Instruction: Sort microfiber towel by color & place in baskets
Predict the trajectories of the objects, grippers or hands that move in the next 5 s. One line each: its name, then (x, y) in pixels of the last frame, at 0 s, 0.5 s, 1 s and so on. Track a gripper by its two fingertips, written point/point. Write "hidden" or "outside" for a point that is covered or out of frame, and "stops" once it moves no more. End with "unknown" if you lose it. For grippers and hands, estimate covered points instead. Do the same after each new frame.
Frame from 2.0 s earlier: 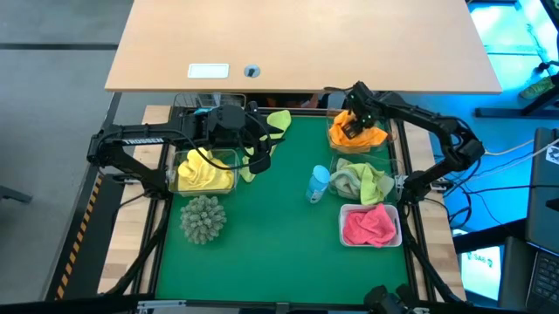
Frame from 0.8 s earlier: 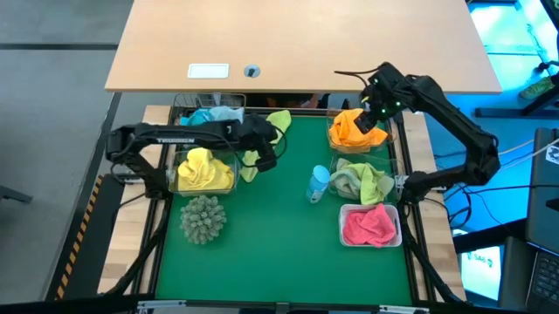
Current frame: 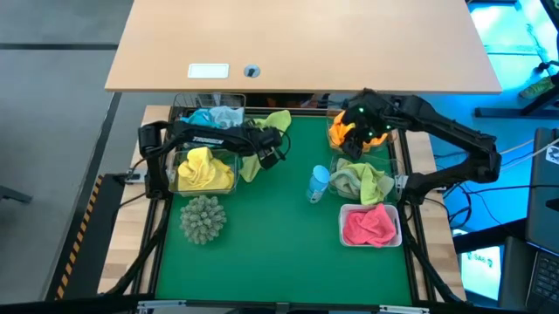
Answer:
light green microfiber towel: (264, 144) (264, 144) (264, 144) (264, 144) (267, 143) (275, 142) (287, 143) (297, 145) (306, 144) (312, 144) (316, 145)
robot's left gripper: (263, 137)/(267, 144) (267, 151)/(271, 157) (267, 151)/(272, 157) (265, 156)/(270, 162) (270, 156)/(270, 156) (280, 148)/(280, 148) (286, 138)/(286, 138) (297, 131)/(297, 131) (306, 128)/(306, 128) (317, 130)/(317, 130) (318, 126)/(318, 128)
robot's right gripper: (340, 147)/(345, 138) (337, 157)/(340, 147) (337, 158)/(340, 148) (337, 158)/(340, 148) (337, 158)/(340, 148) (337, 158)/(340, 148) (335, 158)/(338, 147) (319, 145)/(320, 133) (315, 136)/(317, 123) (314, 131)/(317, 119) (316, 127)/(316, 126)

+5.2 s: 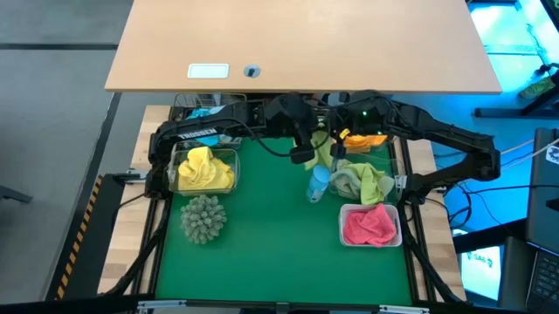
light green microfiber towel: (318, 146) (338, 143) (365, 166) (361, 173) (360, 178) stops
robot's left gripper: (317, 125)/(318, 130) (299, 109)/(301, 116) (288, 109)/(290, 115) (287, 111)/(288, 117) (287, 112)/(288, 118) (283, 109)/(284, 115) (280, 109)/(282, 115) (221, 120)/(221, 126) (210, 143)/(210, 149) (206, 152)/(206, 157) (209, 155)/(209, 160)
robot's right gripper: (316, 127)/(317, 125) (346, 121)/(346, 121) (375, 145)/(375, 144) (359, 158)/(359, 158) (349, 175)/(349, 175) (351, 188)/(351, 187) (351, 188)/(352, 187) (351, 190)/(354, 185) (352, 184)/(355, 179) (353, 174)/(356, 169) (362, 162)/(365, 156)

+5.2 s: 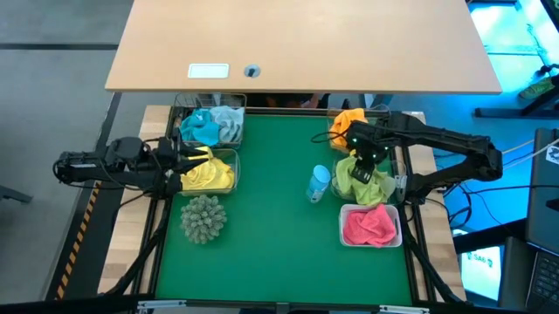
robot's left gripper: (209, 154)/(209, 160) (217, 159)/(217, 164) (218, 159)/(218, 164) (218, 159)/(218, 164) (218, 159)/(218, 165) (218, 159)/(218, 165) (223, 163)/(223, 168) (225, 165)/(225, 170) stops
robot's right gripper: (359, 170)/(362, 164) (356, 195)/(358, 188) (365, 190)/(368, 183) (372, 191)/(375, 185) (372, 184)/(374, 177) (369, 160)/(371, 153) (351, 171)/(352, 163) (351, 177)/(352, 170) (347, 188)/(347, 180) stops

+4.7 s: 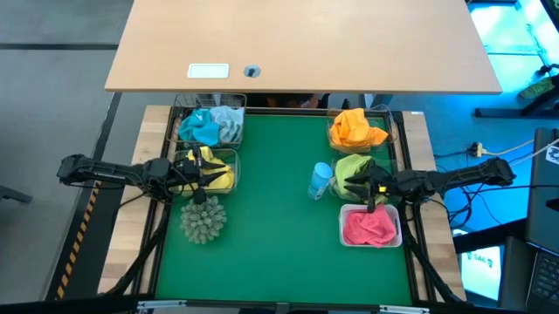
robot's left gripper: (226, 167)/(227, 172) (226, 167)/(227, 172) (224, 165)/(224, 170) (216, 160)/(217, 165) stops
robot's right gripper: (344, 187)/(345, 181) (344, 188)/(345, 181) (346, 182)/(347, 176) (351, 173)/(351, 168) stops

